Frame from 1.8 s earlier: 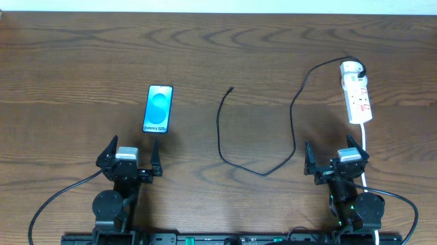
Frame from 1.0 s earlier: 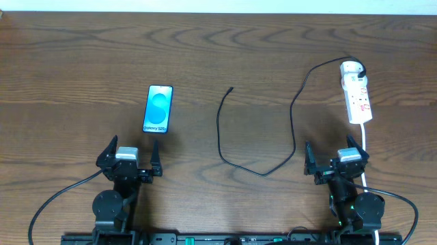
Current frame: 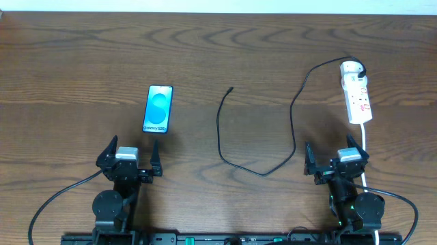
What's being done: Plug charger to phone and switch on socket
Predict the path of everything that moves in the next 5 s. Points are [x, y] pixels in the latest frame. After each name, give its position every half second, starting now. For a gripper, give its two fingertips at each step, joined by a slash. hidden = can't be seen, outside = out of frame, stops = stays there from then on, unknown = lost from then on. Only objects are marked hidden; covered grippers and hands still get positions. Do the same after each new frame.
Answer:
robot's left gripper: [118, 138]/[155, 141] [118, 138]/[155, 141] [118, 138]/[155, 141] [118, 138]/[155, 141] [118, 138]/[155, 141] [120, 140]/[156, 142] [121, 141]/[156, 142] [118, 138]/[154, 138] [119, 134]/[155, 135] [124, 125]/[160, 127] [128, 111]/[164, 113]
robot's right gripper: [307, 143]/[345, 135] [307, 143]/[345, 135] [307, 143]/[345, 135] [307, 143]/[345, 135] [307, 143]/[345, 135] [307, 143]/[345, 135] [307, 143]/[345, 135] [306, 143]/[343, 135] [306, 142]/[344, 133] [304, 137]/[342, 125] [300, 120]/[335, 109]

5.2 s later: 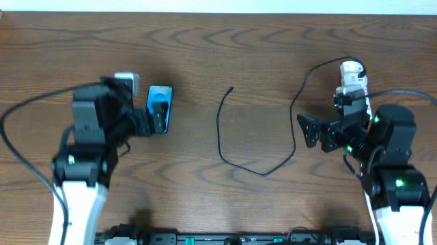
robot's left gripper: [130, 104]/[165, 105] [129, 94]/[160, 89] [126, 98]/[157, 92] [132, 106]/[163, 101] [142, 109]/[171, 107] [145, 111]/[174, 109] [145, 109]/[173, 108] [147, 111]/[170, 111] [147, 111]/[169, 111] [148, 116]/[170, 114] [151, 117]/[173, 112]
robot's right gripper: [299, 116]/[333, 105] [298, 103]/[332, 95] [300, 100]/[334, 92] [299, 105]/[333, 98] stops

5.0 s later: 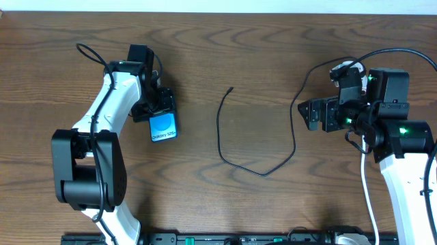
blue-screen smartphone: [160, 116] [168, 117] [175, 118] [181, 118] [182, 118] [183, 118] [185, 117] [188, 115] [191, 114] [195, 113] [196, 112]
robot's left gripper: [151, 117]/[173, 112] [157, 123]/[178, 114] [168, 126]/[186, 111] [179, 126]/[195, 109] [180, 126]/[196, 109] [181, 126]/[196, 108] [183, 126]/[198, 107] [186, 126]/[199, 106] [190, 126]/[201, 104] [194, 125]/[204, 102] [194, 125]/[204, 102]
robot's right gripper: [299, 107]/[333, 100] [299, 106]/[333, 101] [299, 105]/[333, 102] [300, 103]/[332, 104] [300, 104]/[332, 105] [300, 104]/[332, 105] [300, 103]/[332, 106] [300, 102]/[331, 107] [295, 99]/[324, 106] [293, 98]/[321, 106] [293, 96]/[321, 105]

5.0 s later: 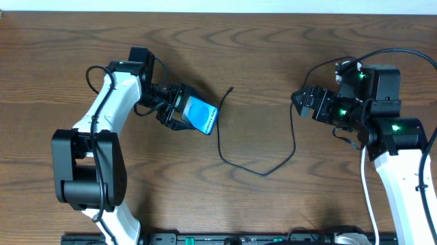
blue-screen smartphone: [196, 112] [202, 112] [207, 111] [208, 109] [199, 114] [192, 118] [195, 122] [199, 118] [206, 112] [216, 110] [223, 107]
robot's left gripper: [194, 125]/[204, 102] [197, 125]/[204, 101] [203, 123]/[209, 97] [205, 121]/[210, 96] [197, 125]/[204, 101] [188, 130]/[197, 108] [188, 134]/[198, 112] [194, 129]/[203, 107] [201, 124]/[208, 101] [211, 121]/[217, 97] [220, 120]/[226, 94]
robot's right gripper: [293, 96]/[321, 105] [292, 95]/[320, 104] [292, 95]/[320, 104] [292, 94]/[320, 103] [292, 94]/[321, 103] [285, 94]/[312, 103] [274, 95]/[301, 102] [270, 95]/[296, 101] stops

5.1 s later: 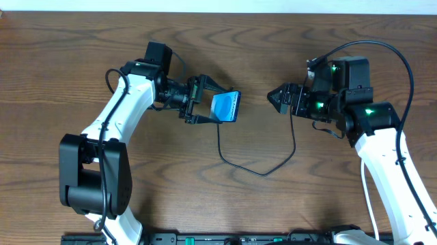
blue-screen smartphone: [225, 107] [223, 107] [212, 110] [209, 111] [211, 113] [212, 113] [212, 113] [214, 113] [214, 115] [231, 103] [241, 86]
robot's left gripper: [221, 120]/[226, 93] [221, 119]/[226, 93] [207, 122]/[213, 97] [206, 123]/[212, 99] [208, 124]/[215, 100] [211, 124]/[217, 100] [211, 124]/[217, 100] [212, 124]/[218, 100] [213, 119]/[217, 102] [212, 115]/[219, 99] [220, 97]/[227, 85]
robot's right gripper: [269, 96]/[295, 102] [269, 96]/[296, 102] [268, 95]/[294, 100] [234, 102]/[257, 104] [224, 110]/[239, 112] [220, 113]/[230, 115] [218, 112]/[225, 113] [220, 112]/[221, 113] [220, 114]/[220, 114] [238, 100]/[238, 100] [245, 88]/[245, 88]

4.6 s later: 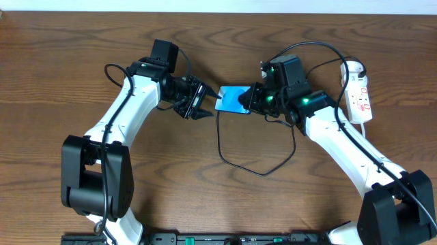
blue-screen smartphone: [235, 100] [242, 82] [249, 65] [239, 57] [229, 49] [226, 45] [223, 42] [221, 42] [218, 43] [217, 43] [212, 48]
robot's left gripper: [212, 112]/[219, 98] [223, 92]/[230, 81] [226, 81]/[232, 66] [219, 66]/[223, 49] [218, 61]/[220, 43] [215, 45]/[215, 28] [215, 40]/[214, 24] [215, 38]/[214, 26] [215, 34]/[215, 31] stops
robot's right gripper: [241, 99]/[241, 99] [246, 84]/[246, 84] [255, 66]/[255, 66] [246, 49]/[246, 49] [232, 51]/[232, 51] [231, 51]/[231, 51] [229, 46]/[229, 46] [222, 50]/[222, 50] [222, 49]/[222, 49] [223, 48]/[223, 50] [223, 50]/[224, 60]

